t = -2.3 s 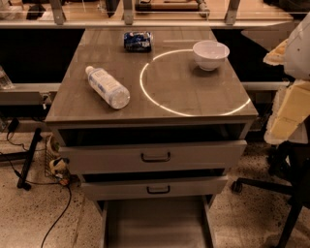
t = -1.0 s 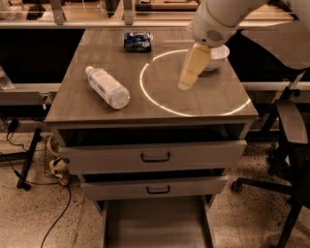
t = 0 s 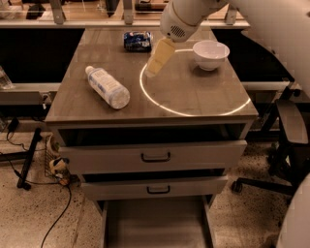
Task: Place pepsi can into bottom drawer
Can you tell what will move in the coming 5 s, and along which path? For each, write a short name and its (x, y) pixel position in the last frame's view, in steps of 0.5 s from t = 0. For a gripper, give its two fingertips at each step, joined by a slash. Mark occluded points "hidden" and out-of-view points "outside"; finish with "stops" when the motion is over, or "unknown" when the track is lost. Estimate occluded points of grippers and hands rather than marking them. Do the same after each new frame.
blue pepsi can: (138, 42) (138, 42) (138, 42) (138, 42) (138, 42) (138, 42) (135, 42) (133, 39) (131, 36) (137, 29) (140, 42)
robot gripper: (149, 76)/(161, 27) (145, 69)/(160, 27) (142, 62)/(159, 28) (137, 57)/(152, 28) (131, 56)/(145, 31) (127, 56)/(140, 32) (127, 53)/(135, 36) (130, 49)/(137, 34) (133, 46)/(139, 31) (140, 42)/(146, 25) (143, 56)/(149, 38)

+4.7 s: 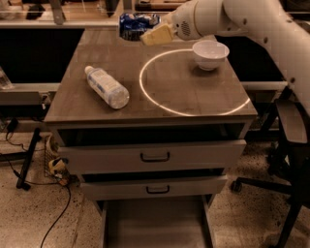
blue pepsi can: (139, 27) (140, 50) (136, 57) (146, 68) (163, 81) (171, 103) (182, 138) (192, 163) (191, 190) (190, 204) (189, 214)
robot gripper: (142, 41)/(148, 23) (144, 63)/(149, 45) (139, 69)/(146, 51) (149, 81)/(155, 62) (166, 96)/(171, 76) (174, 118)/(180, 96) (187, 154)/(191, 131) (197, 178)/(200, 156) (197, 202)/(200, 185) (194, 216)/(197, 199) (194, 225)/(196, 209)

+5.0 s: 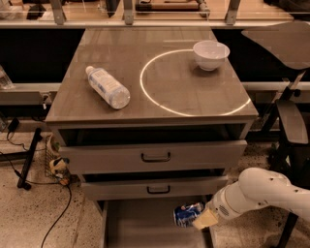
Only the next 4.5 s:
blue pepsi can: (189, 214) (180, 220) (166, 224) (161, 226) (159, 229) (158, 226) (160, 225) (164, 228) stops
robot gripper: (194, 225)/(196, 209) (183, 230)/(185, 215) (167, 234)/(170, 220) (161, 235)/(163, 222) (158, 237)/(161, 225) (158, 235)/(161, 223) (159, 233)/(162, 221) (155, 237)/(163, 218) (163, 237)/(170, 218) (181, 238)/(188, 218)

